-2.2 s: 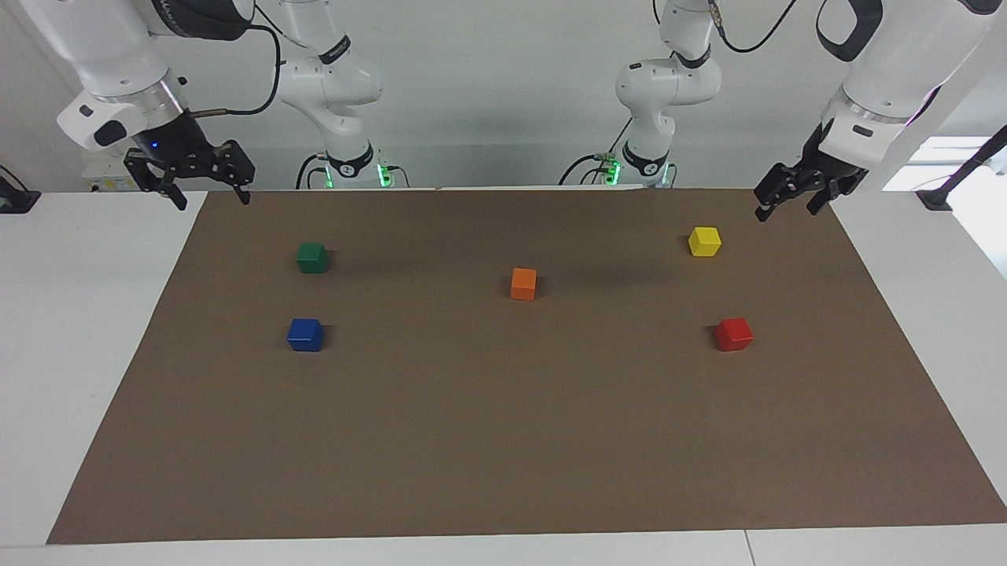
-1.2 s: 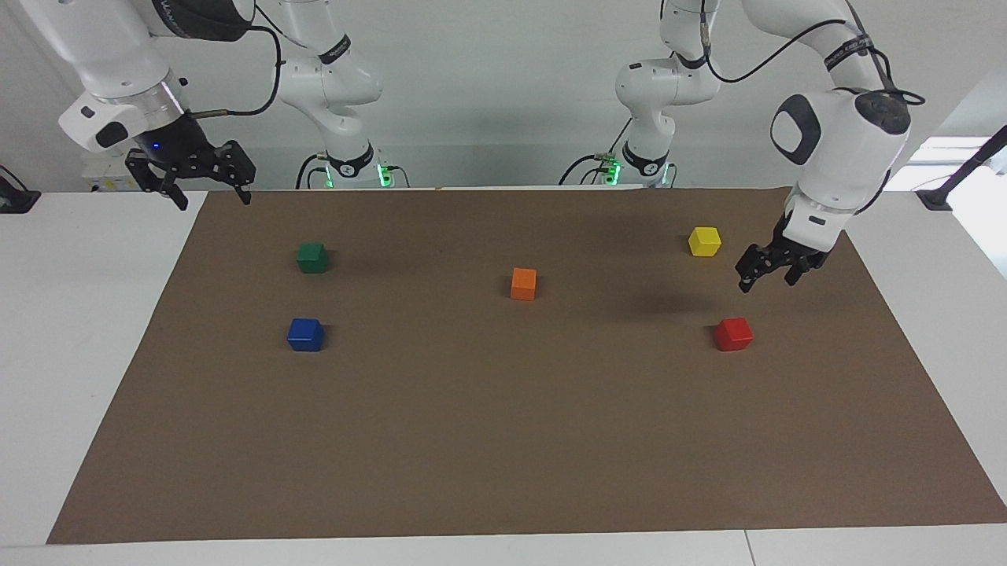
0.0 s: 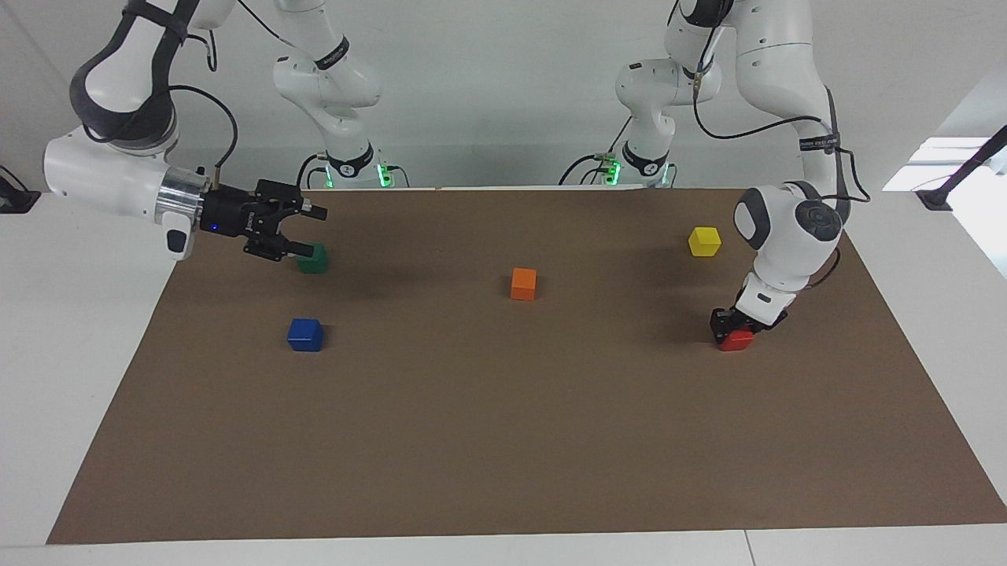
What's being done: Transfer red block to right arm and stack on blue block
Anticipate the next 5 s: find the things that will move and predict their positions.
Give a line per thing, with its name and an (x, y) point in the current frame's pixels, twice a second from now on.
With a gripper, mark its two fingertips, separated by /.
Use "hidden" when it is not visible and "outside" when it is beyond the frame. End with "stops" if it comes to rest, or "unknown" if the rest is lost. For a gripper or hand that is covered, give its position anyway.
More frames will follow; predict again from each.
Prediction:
red block: (735, 335) (743, 311) (606, 198) (549, 169) (515, 164) (499, 164) (500, 165) (507, 171) (509, 173) (514, 178) (508, 182)
robot's left gripper: (718, 341)/(745, 338) (716, 275)/(735, 265) (594, 197)/(608, 182) (544, 182)/(546, 161) (503, 182)/(498, 163) (491, 181)/(488, 165) (494, 182)/(493, 166) (499, 186)/(497, 171) (505, 189)/(503, 174) (535, 202)/(528, 174) (654, 229)/(642, 198)
robot's right gripper: (316, 250)/(328, 216) (368, 227)/(351, 187) (407, 199)/(370, 163) (440, 196)/(402, 160) (485, 198)/(446, 164) (508, 203)/(469, 169) (521, 200)/(483, 166) (528, 192)/(494, 162) (528, 181)/(503, 161) stops

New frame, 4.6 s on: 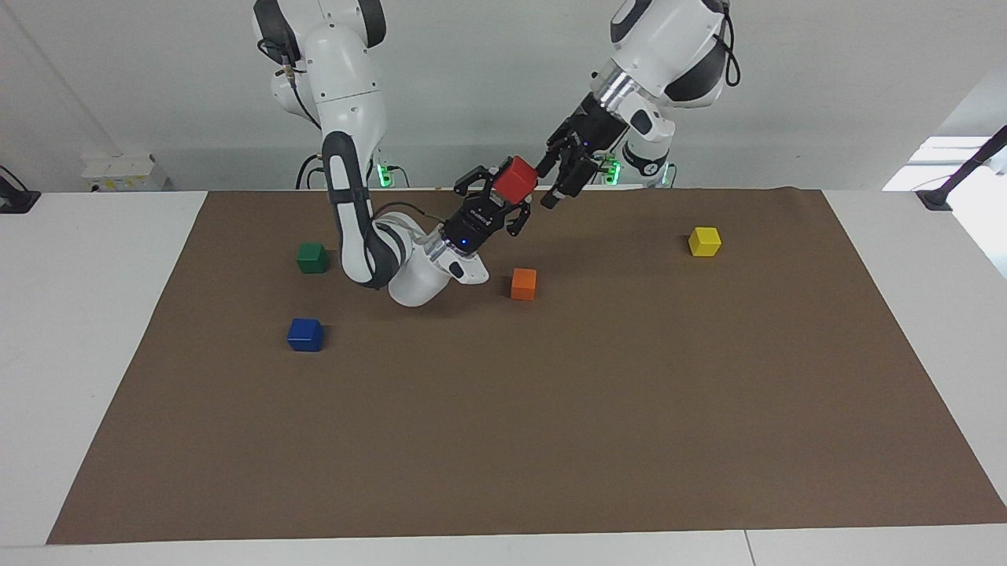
red block: (514, 179) (507, 182) (490, 192) (450, 195) (386, 200) (327, 216) (291, 237) (287, 273) (286, 306) (292, 325) (294, 328)
robot's left gripper: (547, 206)/(539, 178) (665, 231)/(652, 201) (748, 232)/(757, 207) (767, 238)/(802, 216) (742, 243)/(782, 224) (752, 247)/(798, 233) (752, 238)/(800, 228) (754, 239)/(802, 229) (750, 239)/(799, 229) (745, 223)/(799, 221) (747, 223)/(801, 220)
robot's right gripper: (535, 180)/(512, 160) (529, 184)/(507, 162) (506, 212)/(494, 184) (471, 209)/(478, 182) (384, 209)/(408, 191) (308, 227)/(338, 222) (274, 234)/(304, 234) (281, 275)/(309, 275) (277, 307)/(305, 306) (283, 327)/(310, 326) (286, 328)/(313, 327)

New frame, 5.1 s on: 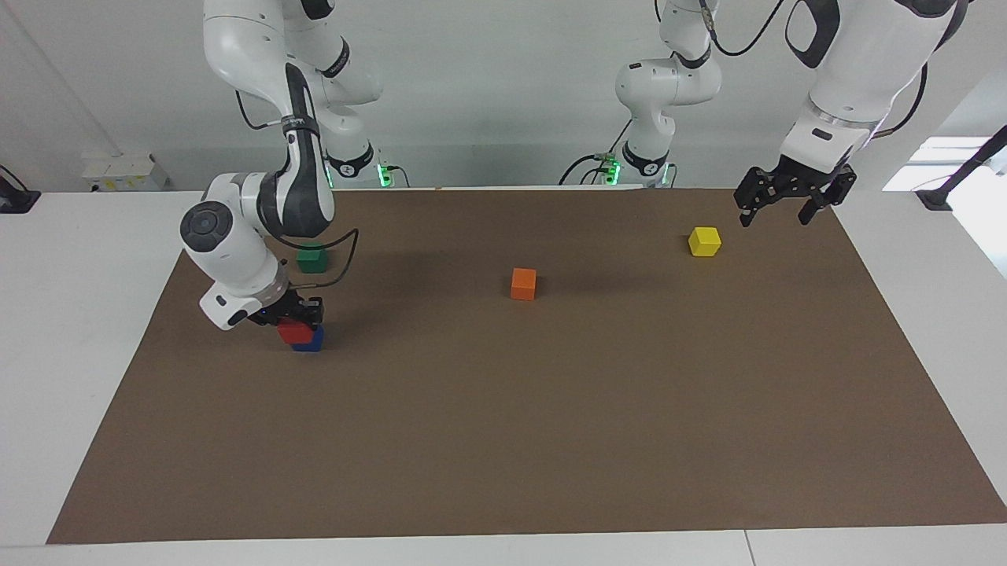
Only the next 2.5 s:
robot's right gripper: (286, 328)/(313, 327) (275, 328)/(320, 327) (258, 313)/(307, 311) (213, 266)/(272, 258) (209, 211)/(267, 204) (202, 205)/(260, 198)

